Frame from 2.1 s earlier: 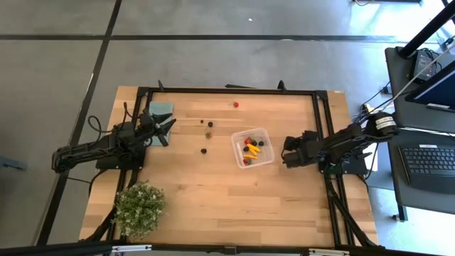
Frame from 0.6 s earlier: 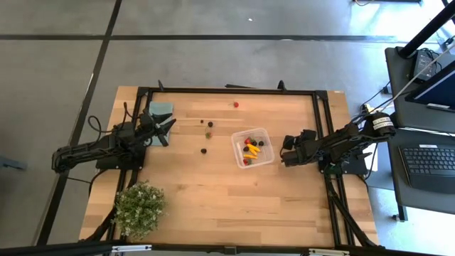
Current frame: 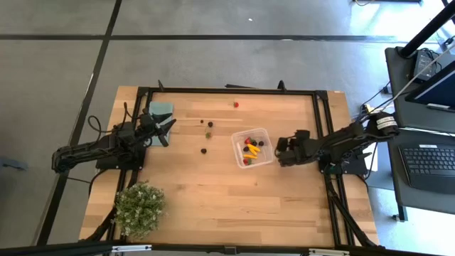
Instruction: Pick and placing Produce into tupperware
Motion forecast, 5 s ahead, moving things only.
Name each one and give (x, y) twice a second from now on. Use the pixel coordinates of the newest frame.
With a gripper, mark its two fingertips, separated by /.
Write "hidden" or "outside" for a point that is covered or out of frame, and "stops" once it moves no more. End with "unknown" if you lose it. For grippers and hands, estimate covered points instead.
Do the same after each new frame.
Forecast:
robot's left gripper: (172, 114)/(176, 119) (173, 114)/(176, 119) (173, 114)/(176, 119) (173, 114)/(176, 120) (174, 116)/(177, 121) (177, 122)/(180, 132) (179, 122)/(179, 131) (191, 126)/(194, 139) (207, 144)/(209, 156) (205, 143)/(209, 155) (204, 146)/(207, 155)
robot's right gripper: (294, 140)/(296, 141) (258, 132)/(260, 131) (248, 145)/(249, 143) (246, 144)/(250, 142) (237, 136)/(243, 132) (258, 109)/(266, 102) (274, 114)/(281, 108) (277, 118)/(284, 111) stops

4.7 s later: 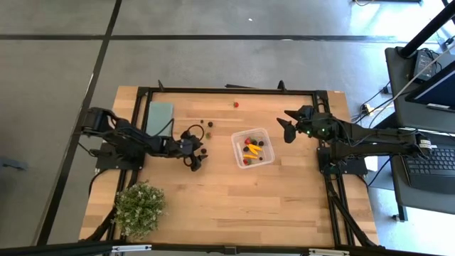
blackberry: (203, 151) (203, 151) (207, 151) (235, 147) (254, 147) (256, 151) (258, 155) stops
robot's left gripper: (204, 145)/(208, 156) (204, 146)/(207, 154) (209, 148)/(210, 151) (239, 141)/(240, 145) (256, 144)/(257, 148) (253, 147)/(254, 152) (253, 143)/(254, 150) (236, 110)/(238, 117) (214, 124)/(216, 130) (208, 127)/(211, 133) (208, 127)/(213, 136)

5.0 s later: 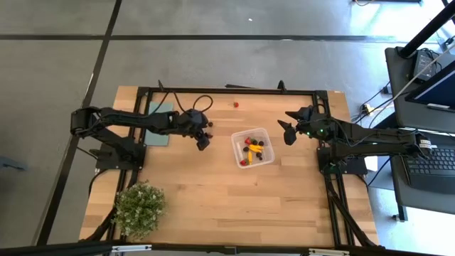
strawberry with green top: (208, 134) (208, 134) (208, 134) (208, 134) (208, 134) (228, 131) (248, 135) (252, 150) (252, 152) stops
robot's left gripper: (208, 127)/(213, 136) (208, 125)/(211, 134) (209, 130)/(211, 139) (210, 132)/(212, 140) (210, 135)/(211, 138) (223, 128)/(224, 131) (252, 131)/(252, 135) (254, 146)/(254, 150) (254, 145)/(255, 151) (237, 119)/(239, 124) (214, 104)/(217, 108)

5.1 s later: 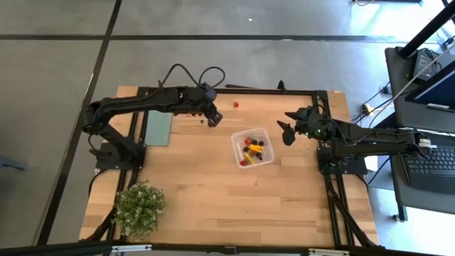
robot's left gripper: (213, 105)/(216, 108) (211, 106)/(216, 111) (207, 111)/(215, 117) (209, 120)/(216, 125) (209, 122)/(215, 127) (208, 122)/(214, 127) (209, 123)/(214, 127) (210, 125)/(213, 127) (234, 121)/(237, 123) (256, 136)/(259, 139) (254, 141)/(257, 145)

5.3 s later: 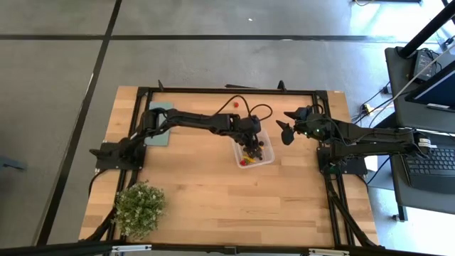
robot's left gripper: (253, 141)/(257, 147) (246, 114)/(253, 125) (212, 78)/(223, 90) (192, 99)/(204, 106) (190, 110)/(200, 115) (189, 110)/(200, 114) (197, 113)/(205, 122) (202, 117)/(210, 126) stops

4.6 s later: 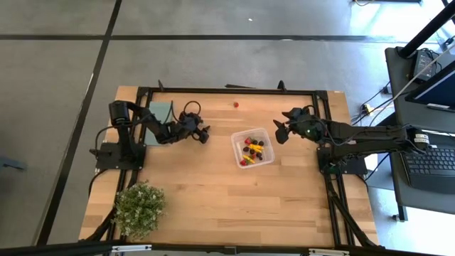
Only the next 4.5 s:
small dark blueberry: (202, 122) (203, 122) (204, 122) (205, 123) (209, 123) (226, 121) (240, 127) hidden hidden (242, 157)
robot's left gripper: (200, 118)/(209, 126) (201, 120)/(208, 127) (202, 122)/(207, 127) (204, 124)/(206, 126) (206, 124)/(206, 125) (228, 120)/(229, 121) (242, 127)/(243, 128) (247, 143)/(247, 144) (246, 142)/(248, 147) (246, 111)/(249, 116)

